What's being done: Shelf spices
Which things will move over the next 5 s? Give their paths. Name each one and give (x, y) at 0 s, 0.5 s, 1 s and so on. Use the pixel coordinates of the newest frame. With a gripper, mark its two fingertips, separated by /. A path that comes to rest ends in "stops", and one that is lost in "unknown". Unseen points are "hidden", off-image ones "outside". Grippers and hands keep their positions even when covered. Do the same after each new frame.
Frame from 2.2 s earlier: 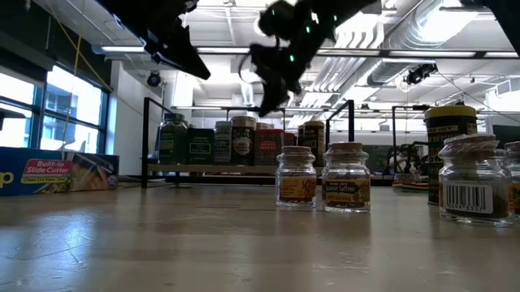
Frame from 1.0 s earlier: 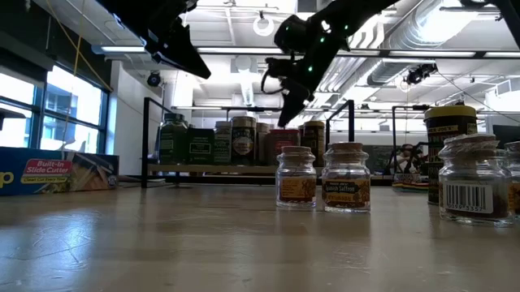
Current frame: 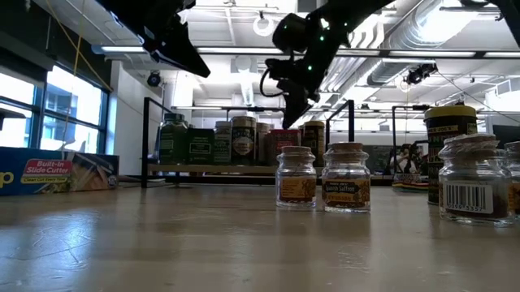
dark spice bottle with yellow lid: (452, 156) (452, 156) (452, 156) (452, 156) (452, 156) (452, 156) (450, 156) (386, 110) (309, 95) (313, 117) (316, 134)
robot's right gripper: (282, 135)/(282, 135) (275, 136)/(275, 136) (297, 76)/(297, 76) (419, 44)/(418, 46) (460, 32)/(450, 49) (442, 120)/(436, 124) (440, 149)/(437, 152) (388, 104)/(390, 113) (309, 89)/(311, 94) (314, 125)/(313, 127) (314, 126)/(313, 127)

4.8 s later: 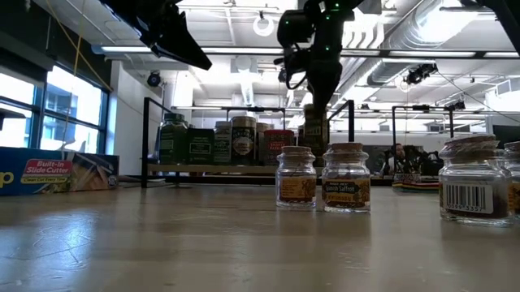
dark spice bottle with yellow lid: (315, 131) (317, 139) stops
corked glass saffron jar: (296, 177) (296, 177) (296, 177) (296, 177) (296, 177) (296, 177) (309, 177) (313, 177) (314, 177) (306, 176) (296, 175)
robot's left gripper: (211, 67)/(211, 67) (211, 67)/(211, 66) (211, 67)/(211, 67) (209, 50)/(209, 50) (240, 69)/(233, 59) (298, 128)/(280, 117) (316, 148)/(304, 142) (326, 135)/(318, 135) (327, 152)/(318, 149) (328, 153)/(319, 150) (324, 149)/(320, 148)
robot's right gripper: (314, 126)/(313, 127) (314, 127)/(313, 125) (313, 106)/(311, 104) (341, 76)/(343, 82) (296, 82)/(303, 98) (343, 60)/(349, 71) (355, 35)/(363, 48) stops

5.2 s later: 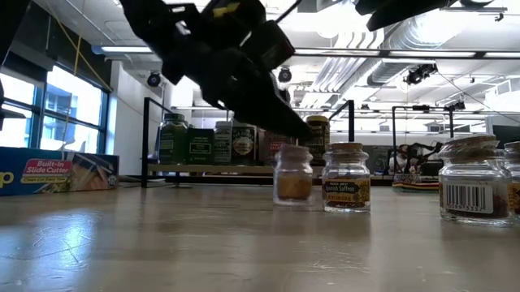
corked glass saffron jar: (292, 174) (282, 176) (282, 176) (282, 176) (284, 177) (284, 177) (274, 153) (249, 128) (233, 142) (230, 146) (226, 149)
robot's left gripper: (314, 137)/(311, 135) (267, 131)/(261, 130) (257, 185)/(226, 186) (283, 161)/(256, 160) (301, 162)/(275, 161) (300, 164)/(279, 162) (299, 152)/(292, 150) (248, 113)/(253, 111) (230, 134)/(236, 135) (227, 143)/(234, 145) (230, 119)/(239, 121)

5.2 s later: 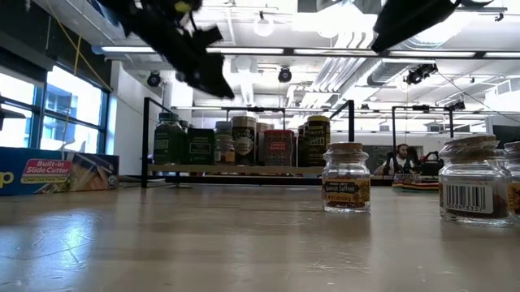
corked glass saffron jar: (346, 178) (346, 178) (346, 178) (347, 177) (319, 150) (263, 122) (245, 142) (243, 148) stops
robot's left gripper: (225, 98)/(234, 99) (209, 38)/(216, 31) (198, 37)/(205, 32) (196, 41)/(203, 37) (185, 39)/(193, 35) (145, 34)/(153, 23) (145, 42)/(154, 33) (145, 43)/(153, 34) (145, 42)/(152, 32) (147, 46)/(154, 40) (148, 47)/(155, 43)
robot's right gripper: (370, 54)/(369, 68) (386, 54)/(357, 72) (345, 125)/(320, 128) (342, 189)/(323, 179) (332, 178)/(324, 175) (242, 102)/(248, 105) (240, 145)/(245, 146) (233, 146)/(240, 146) (252, 95)/(255, 97) outside/(350, 10) (491, 174)/(442, 171)

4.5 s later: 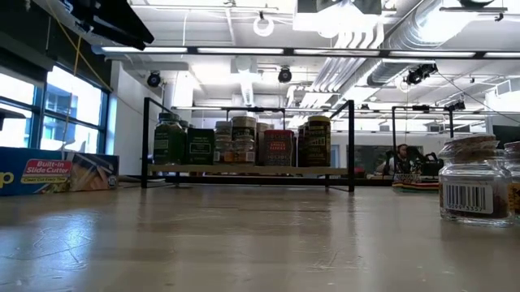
corked glass saffron jar: (475, 180) (477, 180) (483, 180) (499, 180) (497, 180) (497, 180) (497, 179) (457, 160) (290, 111) (276, 124) (262, 138)
robot's right gripper: outside/(350, 10) (491, 174)/(442, 171) (489, 194)/(438, 189) (448, 184)/(432, 183) (462, 133)/(449, 135) outside/(463, 154) outside/(467, 202) (475, 182)/(443, 180) (283, 122)/(283, 121) (263, 141)/(265, 140) (260, 143)/(261, 142)

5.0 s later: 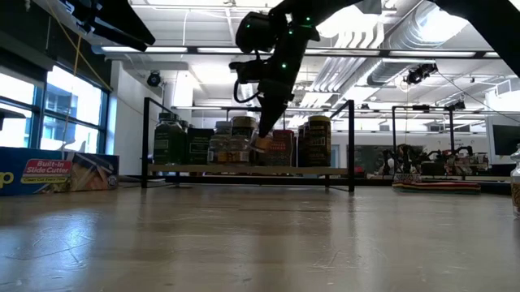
corked glass saffron jar: (262, 138) (262, 145) (262, 151) stops
corked glass saffron jar: (518, 180) (518, 180) (518, 180) (518, 180) (518, 180) (517, 181) (515, 181) (482, 162) (422, 129) (294, 113) (285, 150)
robot's right gripper: (260, 143)/(261, 142) (257, 143)/(260, 140) (275, 94)/(270, 97) (517, 65)/(478, 90) outside outside outside/(513, 220) outside/(487, 199) (414, 139)/(401, 140) (288, 119)/(290, 120) (280, 151)/(282, 149)

